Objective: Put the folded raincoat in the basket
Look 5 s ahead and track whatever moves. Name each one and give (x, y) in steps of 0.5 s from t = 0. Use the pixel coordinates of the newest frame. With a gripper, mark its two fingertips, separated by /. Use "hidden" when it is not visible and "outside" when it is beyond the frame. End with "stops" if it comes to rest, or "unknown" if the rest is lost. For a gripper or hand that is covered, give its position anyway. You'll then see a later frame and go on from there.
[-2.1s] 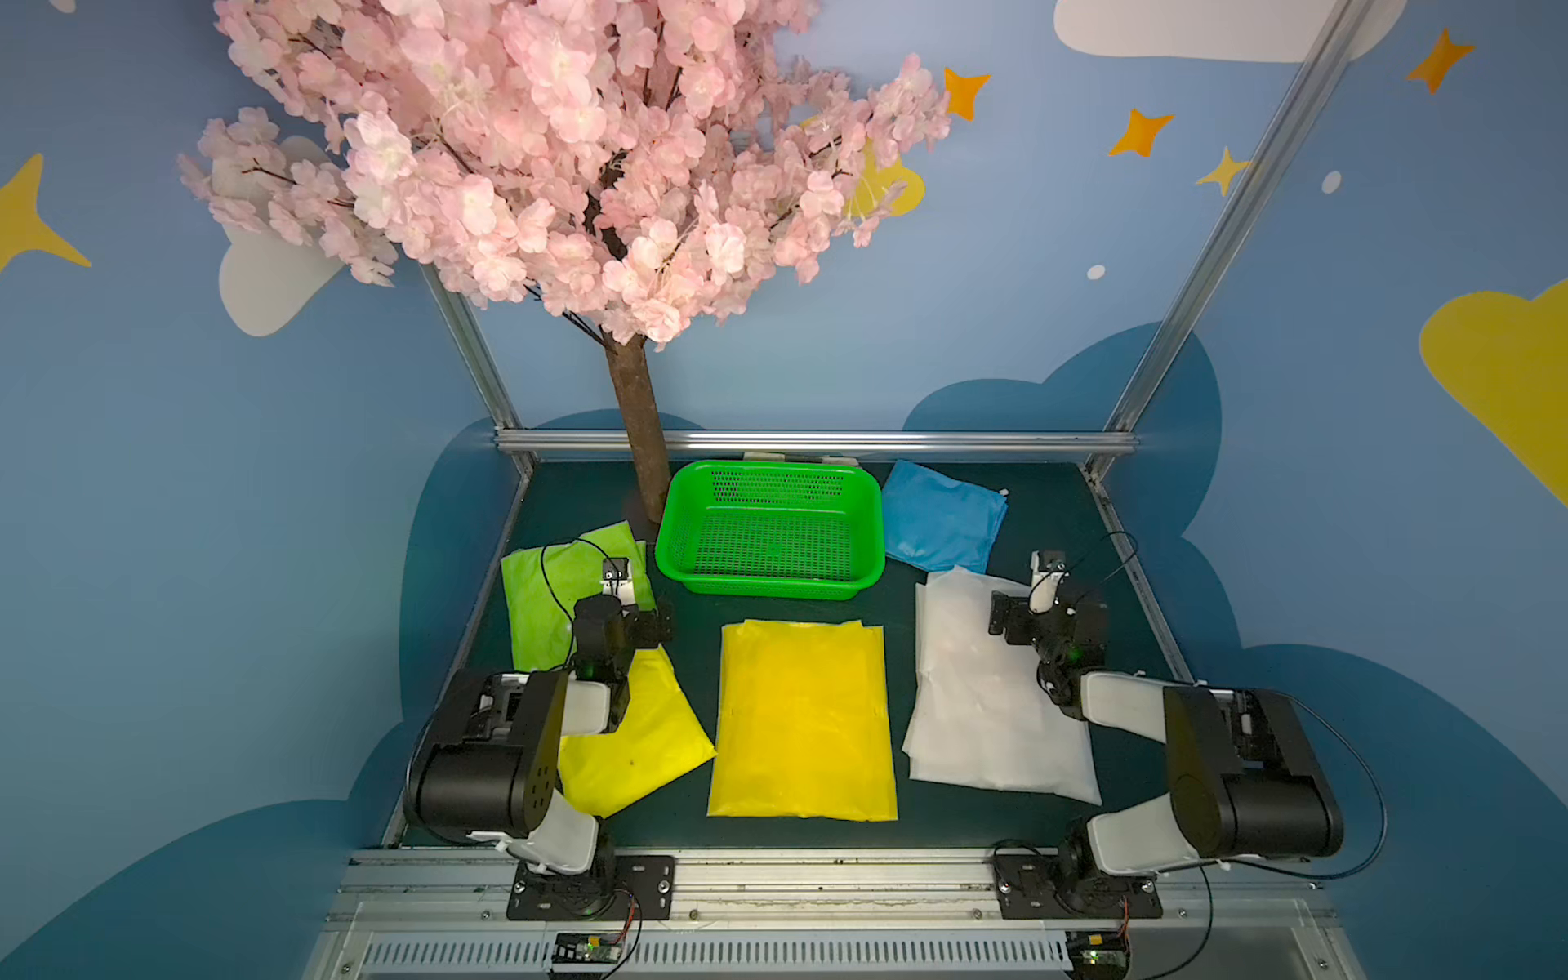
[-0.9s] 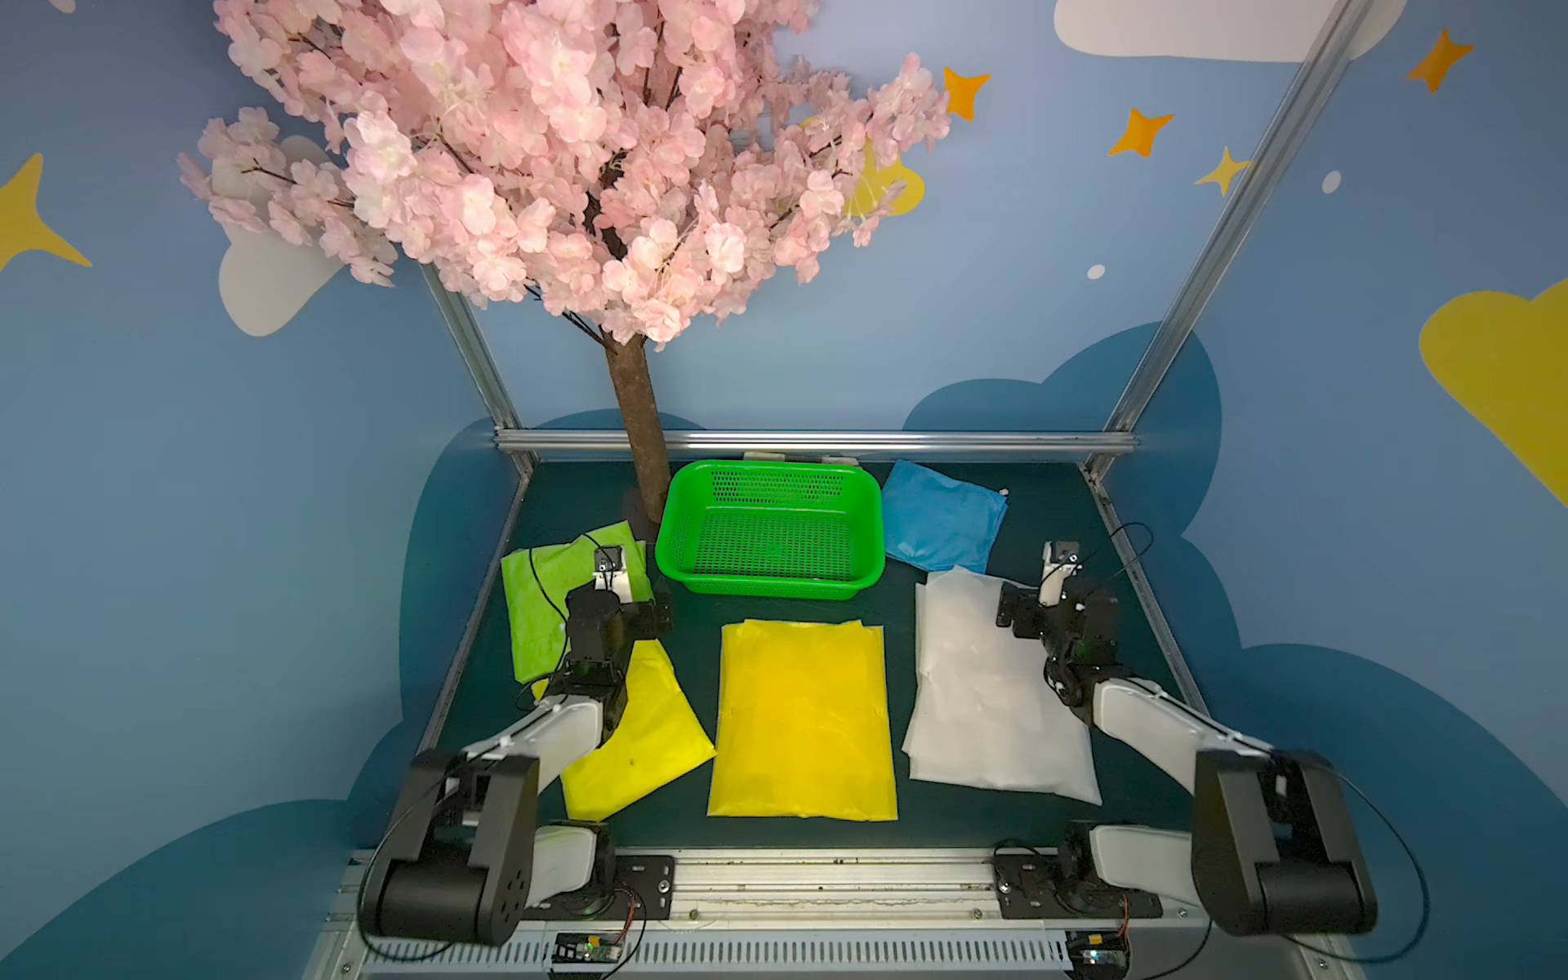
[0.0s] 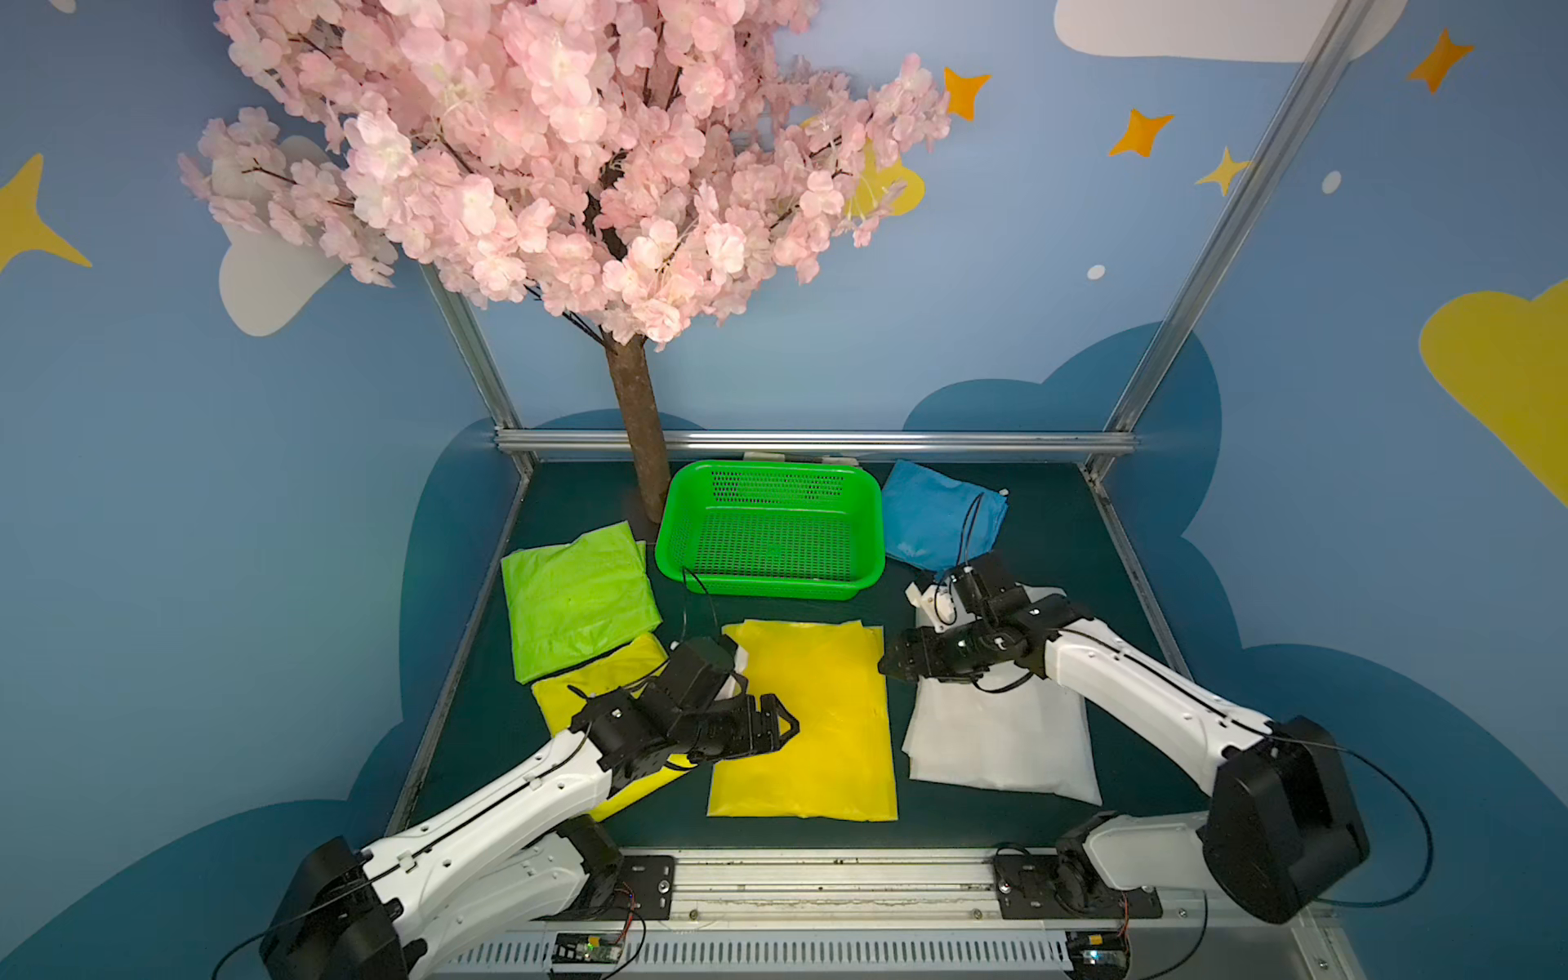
large yellow folded raincoat: (804, 718) (804, 718) (804, 718) (801, 723) (872, 710) (886, 722) (862, 749) (827, 745) stops
left gripper: (799, 720)/(791, 735) (802, 753)/(790, 768) (789, 755)/(779, 772) (787, 757)/(779, 772) (789, 755)/(784, 767) (802, 758)/(795, 770) (801, 757)/(796, 767) (754, 687)/(748, 698) (747, 679)/(737, 693) (741, 717)/(730, 732) (742, 725)/(730, 740)
right gripper: (877, 661)/(887, 676) (862, 651)/(873, 663) (860, 635)/(870, 644) (867, 639)/(872, 644) (953, 630)/(956, 637) (987, 679)/(990, 686) (953, 717)/(955, 724) (931, 740)/(935, 749) (907, 715)/(918, 730) (888, 682)/(900, 694) (878, 673)/(888, 682)

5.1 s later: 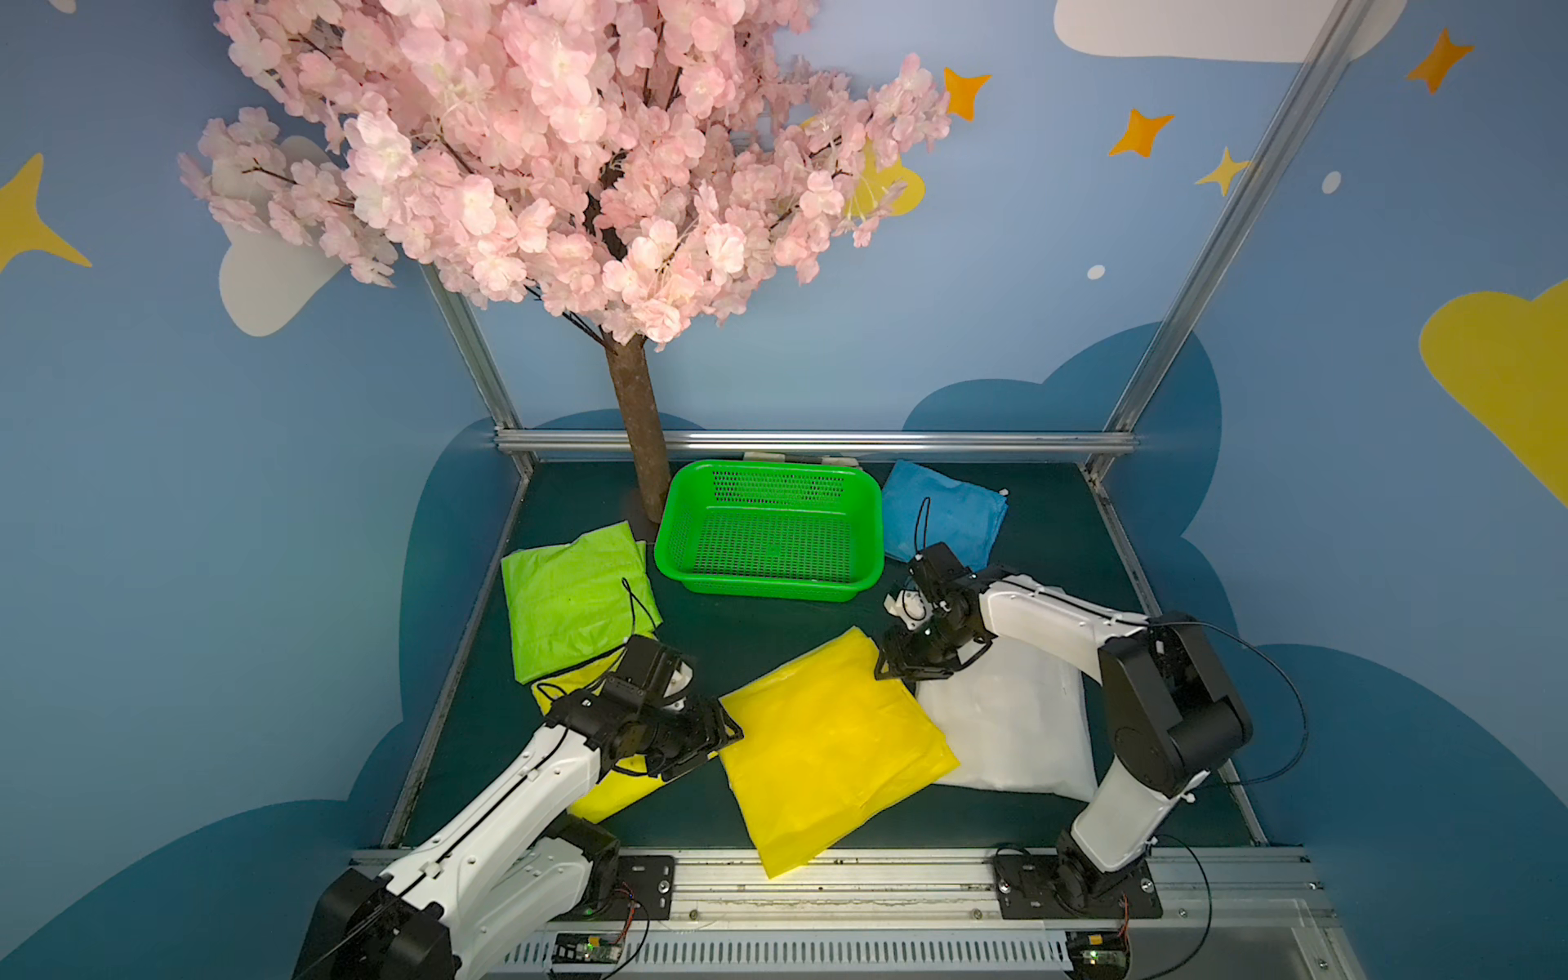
large yellow folded raincoat: (823, 747) (838, 730) (858, 704) (851, 708) (847, 706) (830, 674) (802, 574) (784, 526) (784, 559) (798, 594) (810, 620)
green plastic basket: (772, 529) (772, 529) (772, 529) (772, 529) (772, 529) (772, 529) (772, 529) (773, 532) (778, 545) (793, 586) (806, 622)
left gripper: (742, 728)/(730, 742) (748, 728)/(736, 741) (755, 725)/(745, 739) (759, 719)/(753, 729) (754, 708)/(752, 715) (736, 664)/(734, 672) (709, 563)/(707, 570) (706, 512)/(704, 519) (710, 560)/(708, 567) (717, 607)/(714, 614) (723, 641)/(720, 648)
right gripper: (875, 671)/(885, 679) (897, 669)/(903, 674) (930, 659)/(935, 666) (925, 669)/(930, 676) (923, 670)/(927, 677) (915, 644)/(918, 652) (895, 554)/(900, 562) (867, 514)/(872, 521) (863, 551)/(868, 556) (873, 565)/(877, 570) (876, 570)/(881, 575)

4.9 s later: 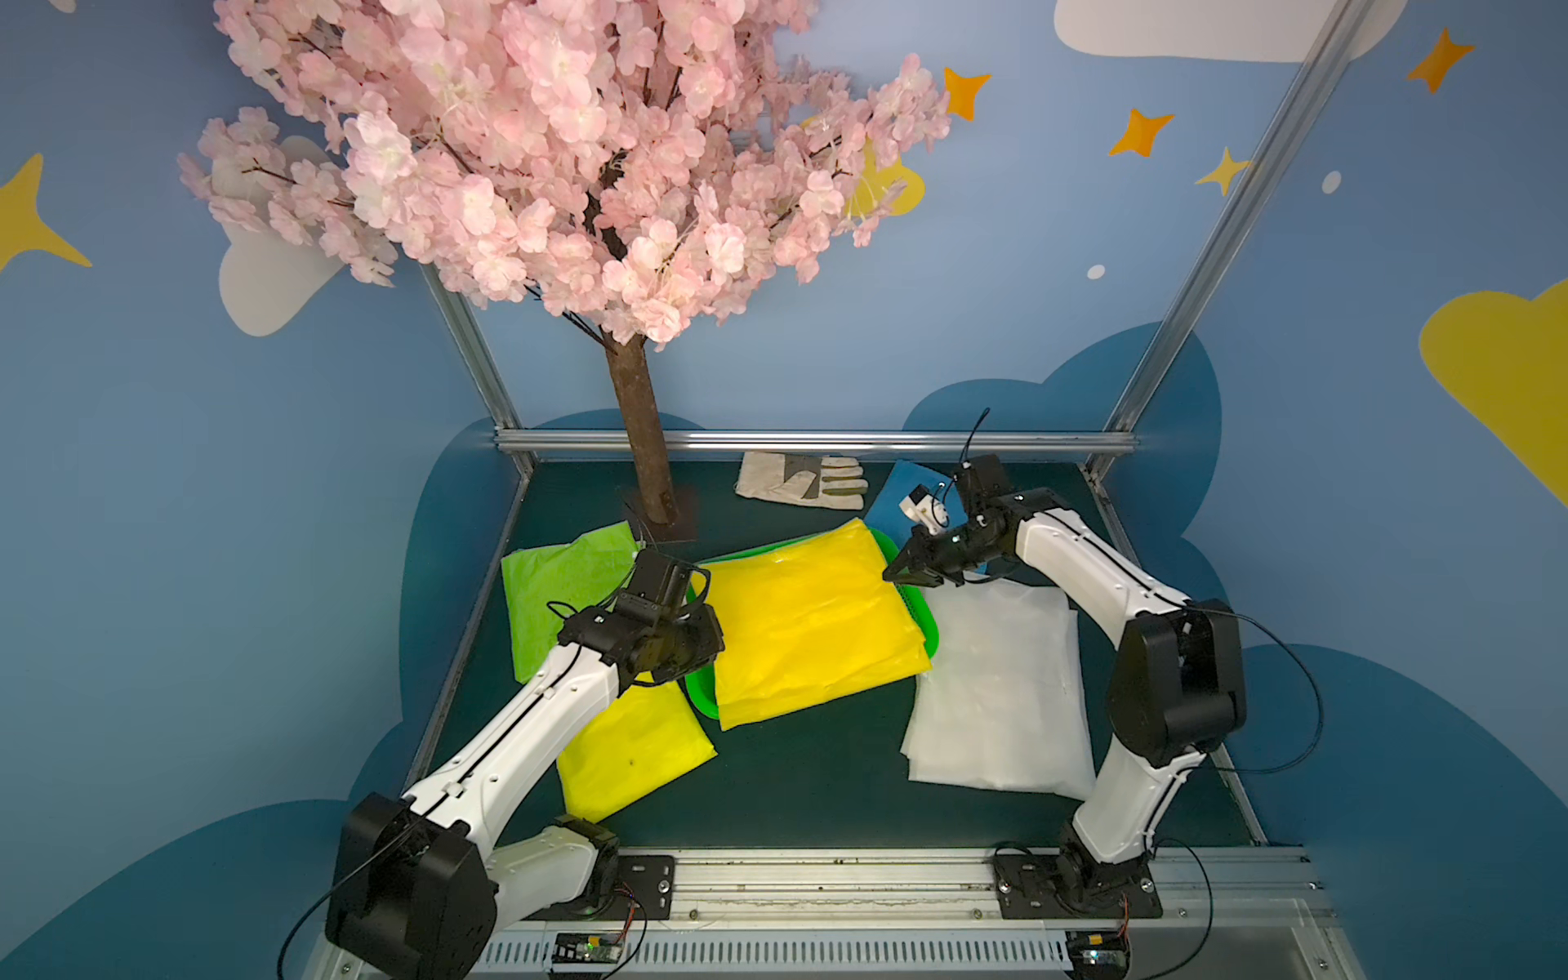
left gripper: (723, 644)/(720, 652) (729, 640)/(726, 647) (735, 651)/(730, 661) (740, 649)/(731, 662) (745, 637)/(732, 651) (746, 630)/(732, 644) (745, 622)/(732, 637) (745, 616)/(734, 630) (747, 633)/(734, 648) (750, 635)/(737, 649) (769, 701)/(757, 718)
right gripper: (882, 573)/(887, 578) (868, 573)/(873, 578) (866, 591)/(874, 596) (860, 602)/(871, 607) (852, 606)/(866, 610) (852, 613)/(866, 618) (872, 609)/(887, 615) (899, 589)/(914, 596) (892, 599)/(907, 608) (889, 598)/(904, 608) (948, 659)/(958, 674)

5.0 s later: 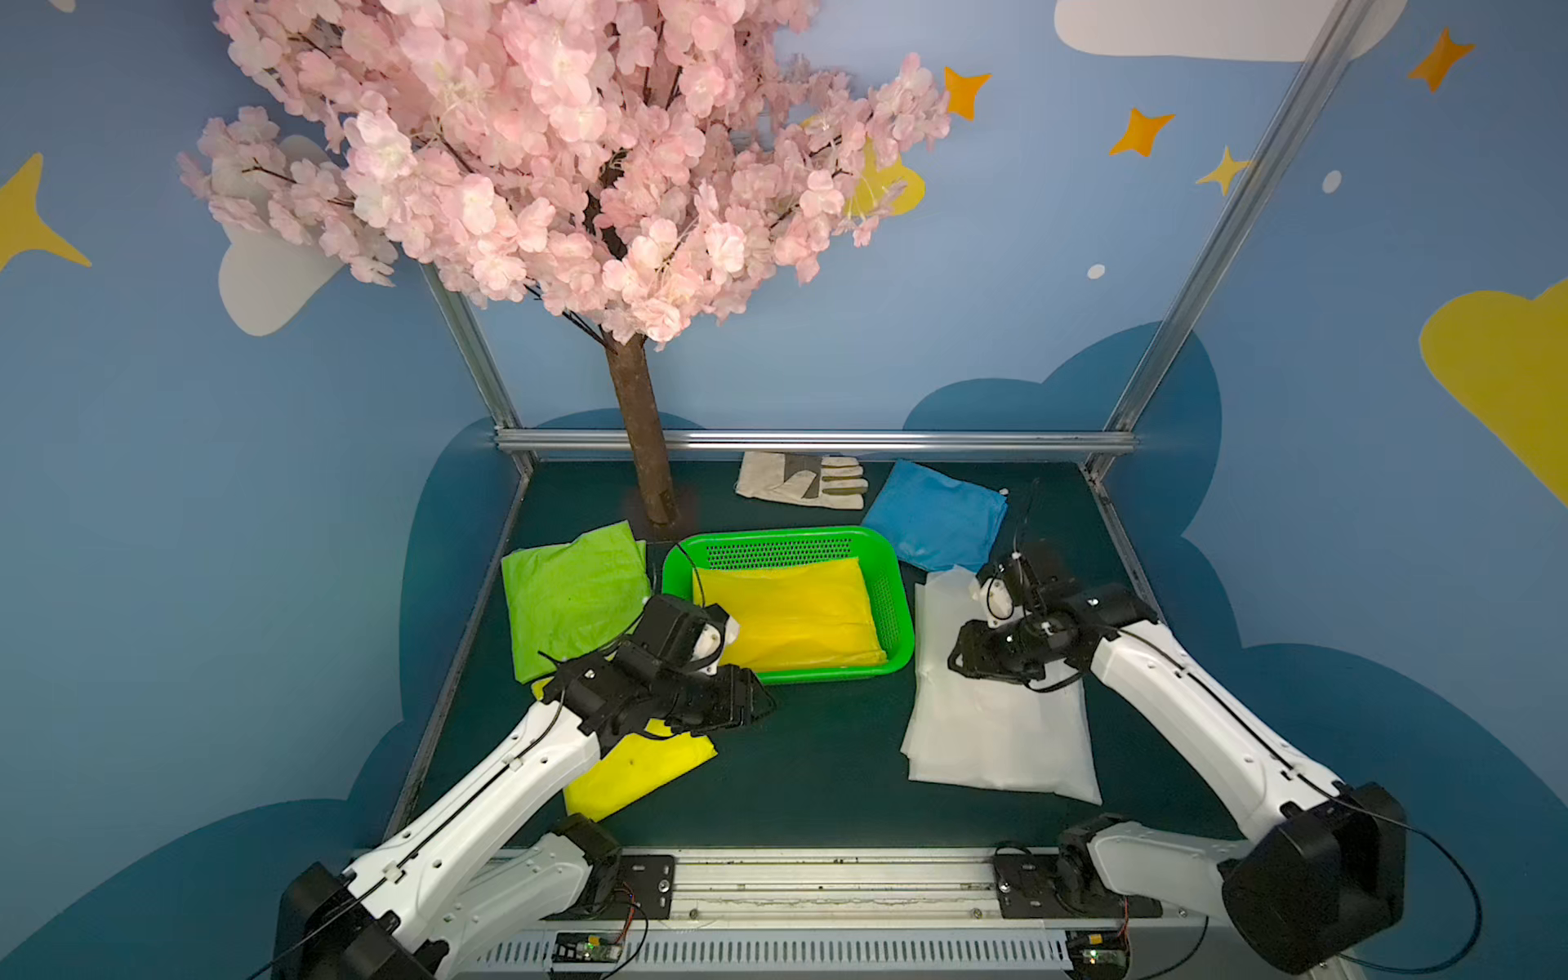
large yellow folded raincoat: (787, 617) (787, 617) (791, 571) stops
white folded raincoat: (1000, 686) (1000, 686) (1000, 686) (996, 688) (982, 698) (975, 700) (951, 711) (939, 719) stops
green plastic basket: (789, 605) (789, 605) (789, 561) stops
left gripper: (769, 701)/(757, 718) (804, 706)/(794, 723) (811, 632)/(801, 647) (804, 673)/(794, 690) (786, 702)/(774, 719) (786, 718)/(774, 736) (794, 720)/(781, 737) (801, 720)/(789, 736) (826, 727)/(817, 740) (840, 741)/(830, 755) (847, 749)/(840, 762)
right gripper: (948, 659)/(958, 674) (938, 708)/(951, 723) (953, 718)/(965, 730) (917, 748)/(930, 756) (872, 734)/(886, 741) (933, 746)/(946, 754) (874, 765)/(888, 774) (864, 767)/(877, 779) (860, 813)/(875, 823) (881, 761)/(894, 772) (895, 740)/(907, 751)

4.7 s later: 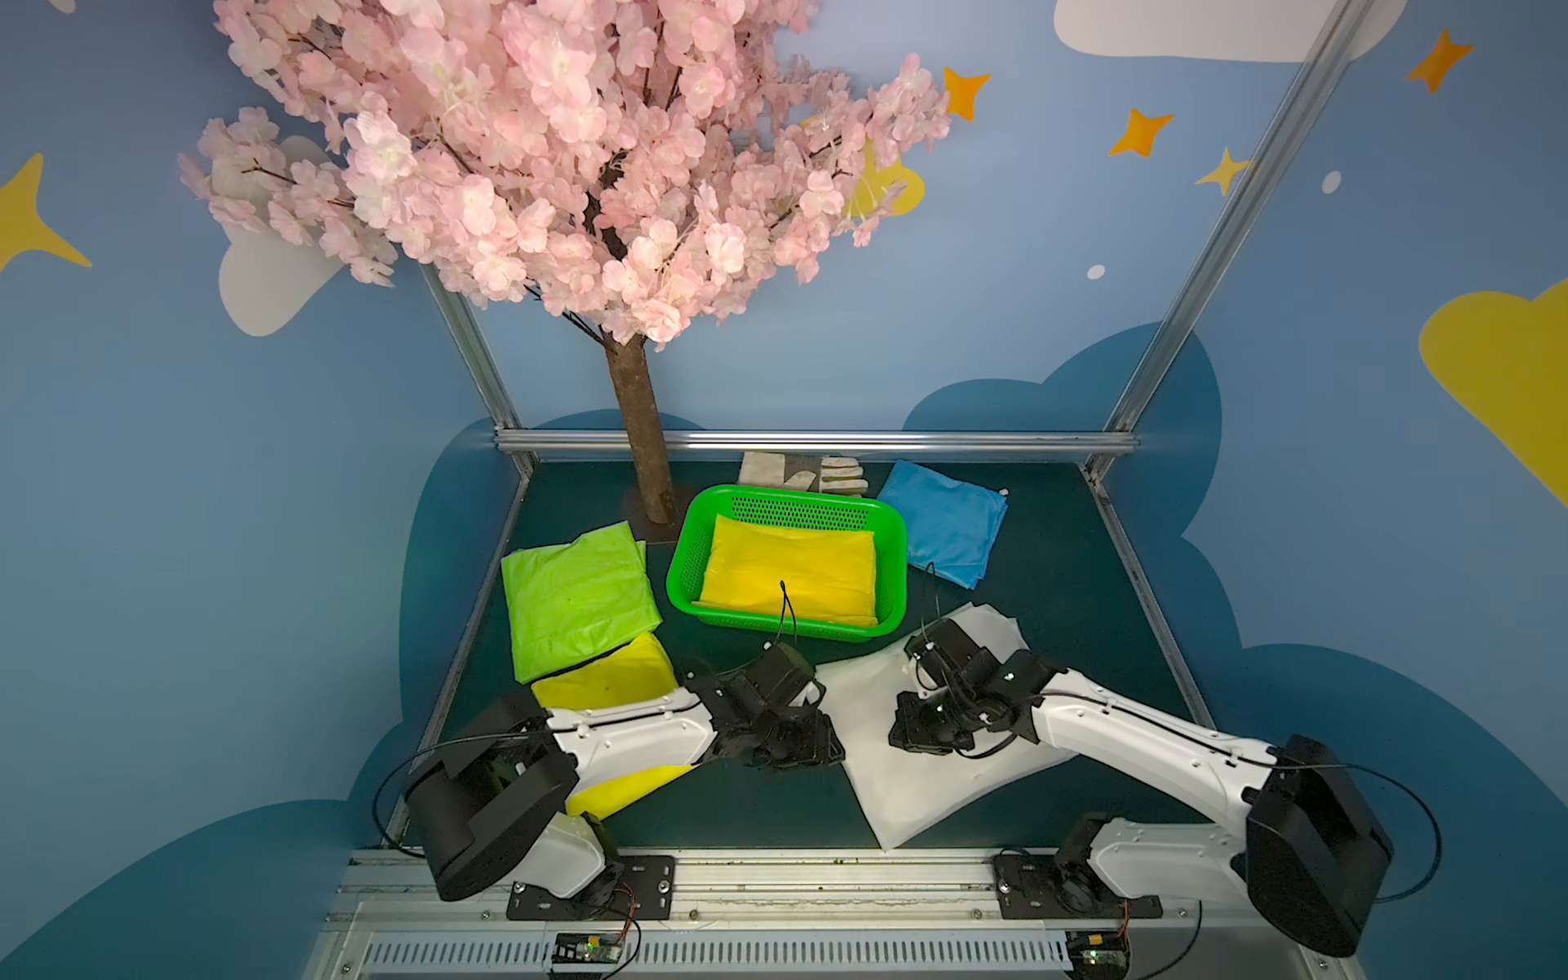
white folded raincoat: (938, 723) (937, 723) (896, 723) (855, 726) (845, 728) (842, 726) (838, 725) (836, 733) (830, 724) (812, 638) (795, 557)
left gripper: (845, 747)/(835, 762) (849, 751)/(842, 762) (803, 733)/(798, 743) (757, 725)/(748, 736) (750, 731)/(738, 743) (751, 735)/(739, 746) (745, 737)/(737, 746) (737, 737)/(735, 745) (729, 718)/(727, 726) (714, 630)/(712, 637) (705, 549)/(702, 556)
right gripper: (889, 737)/(902, 750) (898, 741)/(910, 751) (906, 736)/(918, 746) (918, 718)/(930, 728) (924, 717)/(936, 725) (922, 726)/(932, 734) (921, 730)/(927, 737) (923, 737)/(928, 745) (922, 731)/(927, 738) (904, 646)/(909, 653) (877, 561)/(882, 568)

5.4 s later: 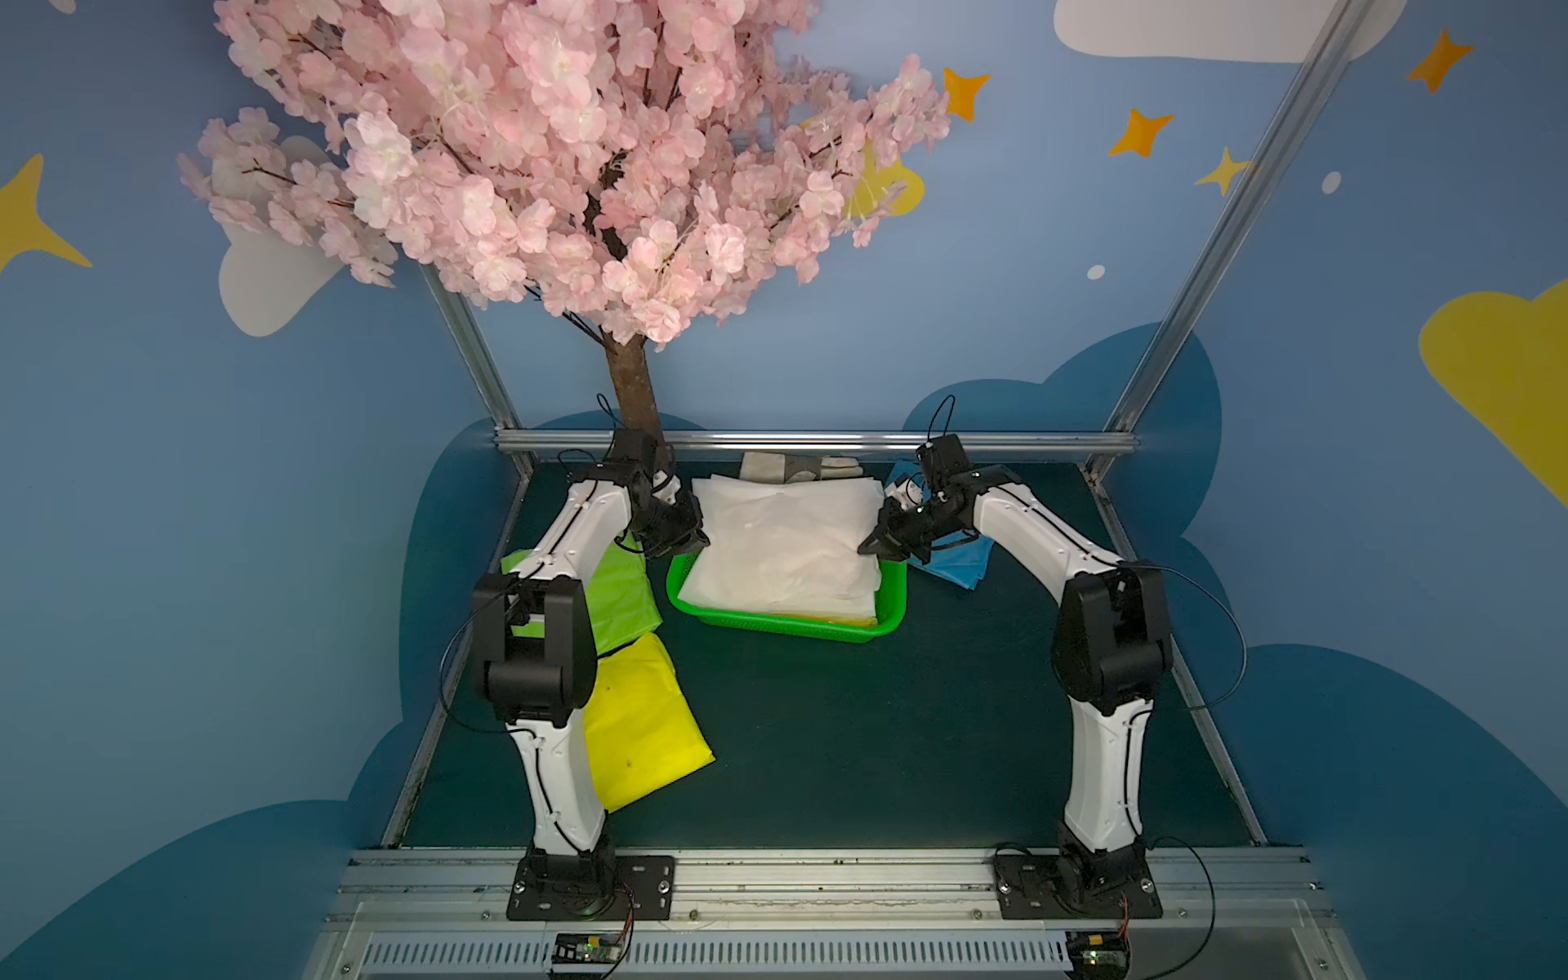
white folded raincoat: (787, 549) (803, 585) (838, 630) stops
green plastic basket: (789, 561) (806, 585) (842, 630) stops
left gripper: (708, 539)/(706, 546) (731, 587)/(729, 594) (755, 644)/(752, 651) (756, 653)/(748, 661) (768, 631)/(754, 643) (773, 616)/(759, 628) (753, 652)/(738, 663) (749, 653)/(734, 666) (759, 672)/(744, 684) (755, 684)/(740, 696) (755, 691)/(740, 703)
right gripper: (858, 546)/(862, 554) (878, 595)/(883, 603) (912, 625)/(917, 633) (913, 628)/(920, 635) (911, 599)/(924, 607) (908, 568)/(921, 577) (898, 586)/(913, 592) (900, 600)/(915, 607) (915, 646)/(929, 652) (914, 666)/(929, 673) (909, 681)/(924, 688)

